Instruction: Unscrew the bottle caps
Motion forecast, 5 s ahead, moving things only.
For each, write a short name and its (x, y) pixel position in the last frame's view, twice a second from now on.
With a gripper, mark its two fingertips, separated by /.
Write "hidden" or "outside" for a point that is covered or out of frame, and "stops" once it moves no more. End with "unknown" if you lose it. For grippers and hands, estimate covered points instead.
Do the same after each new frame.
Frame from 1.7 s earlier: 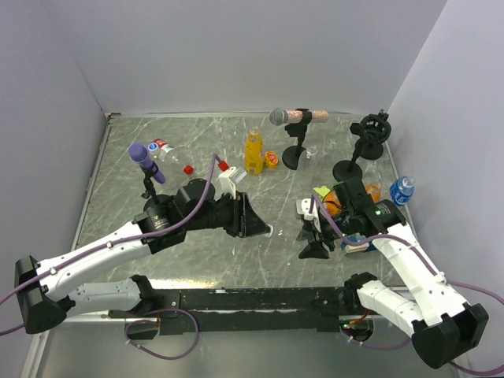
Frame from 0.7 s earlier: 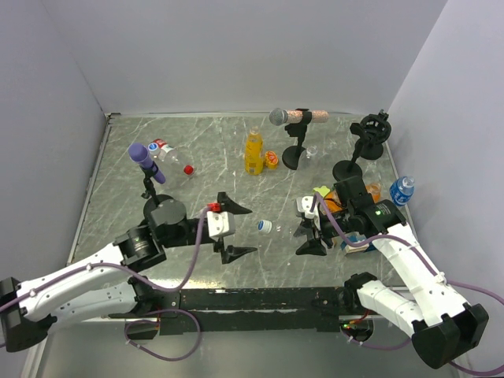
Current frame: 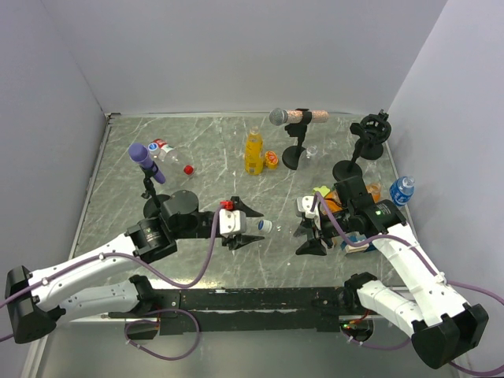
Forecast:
robot's left gripper: (263, 216)/(264, 237) (264, 222)/(265, 233) (266, 224)/(270, 230) (261, 224)/(275, 231) (240, 213)/(250, 241) (262, 209)/(264, 242) (264, 215)/(264, 236) (267, 217)/(267, 229) (267, 216)/(267, 231) (266, 220)/(267, 230) (267, 225)/(271, 228)

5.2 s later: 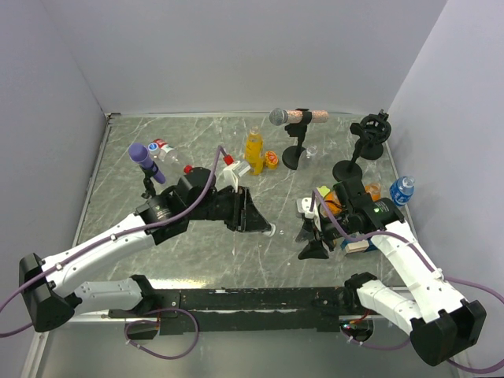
robot's left gripper: (266, 226)/(270, 227) (242, 209)/(256, 222) (226, 209)/(238, 239) (245, 210)/(251, 244) (262, 207)/(264, 239) (268, 212)/(267, 237) (269, 222)/(269, 226) (267, 217)/(270, 221) (259, 215)/(278, 224) (240, 215)/(247, 249) (258, 208)/(262, 243)

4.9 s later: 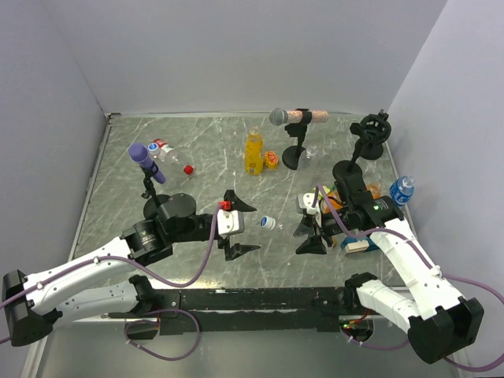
robot's left gripper: (256, 211)/(260, 245) (265, 210)/(267, 237) (269, 217)/(269, 228) (268, 218)/(270, 227) (266, 218)/(271, 223) (265, 218)/(270, 220) (264, 214)/(279, 215) (247, 204)/(265, 216) (248, 212)/(255, 244) (265, 208)/(266, 243) (268, 212)/(268, 243)

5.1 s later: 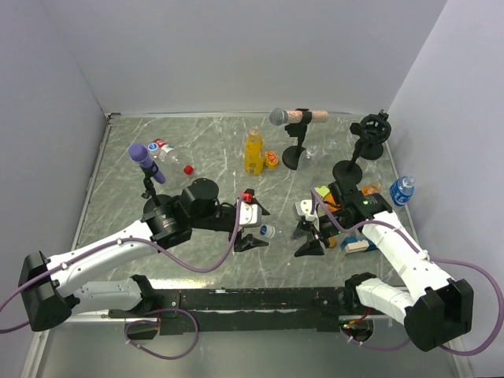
robot's left gripper: (269, 215)/(268, 243) (268, 214)/(268, 239) (268, 218)/(268, 237) (267, 226)/(267, 234) (268, 226)/(271, 231) (263, 227)/(279, 228) (242, 213)/(252, 240) (258, 214)/(262, 246) (268, 219)/(269, 237) (270, 226)/(271, 233) (269, 230)/(274, 231)

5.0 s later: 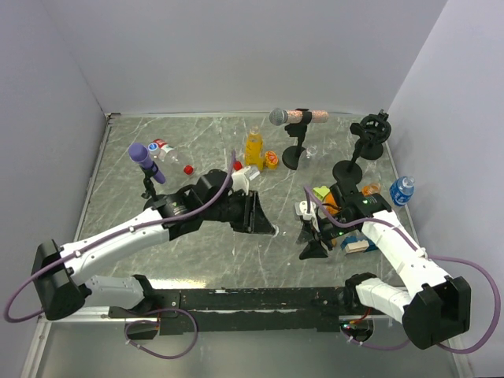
robot's left gripper: (269, 230)/(274, 231) (264, 224)/(283, 228) (248, 219)/(254, 248) (266, 215)/(266, 243) (269, 222)/(268, 237) (269, 226)/(270, 234) (268, 231)/(274, 232) (258, 214)/(275, 222) (239, 210)/(249, 240) (263, 211)/(263, 242) (269, 218)/(268, 237)

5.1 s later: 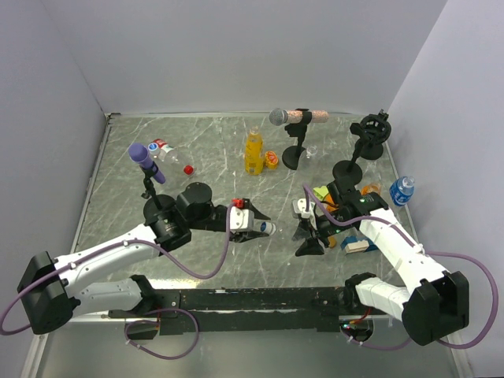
white and blue bottle cap: (268, 228) (268, 228) (262, 220) hidden hidden (241, 180) stops
robot's left gripper: (270, 220)/(269, 234) (268, 225)/(269, 233) (266, 220)/(269, 223) (242, 194)/(247, 195) (237, 185)/(243, 185) (235, 179)/(244, 178) (226, 181)/(245, 177) (236, 199)/(249, 216) (261, 214)/(263, 244) (273, 212)/(275, 238) (272, 220)/(273, 238)

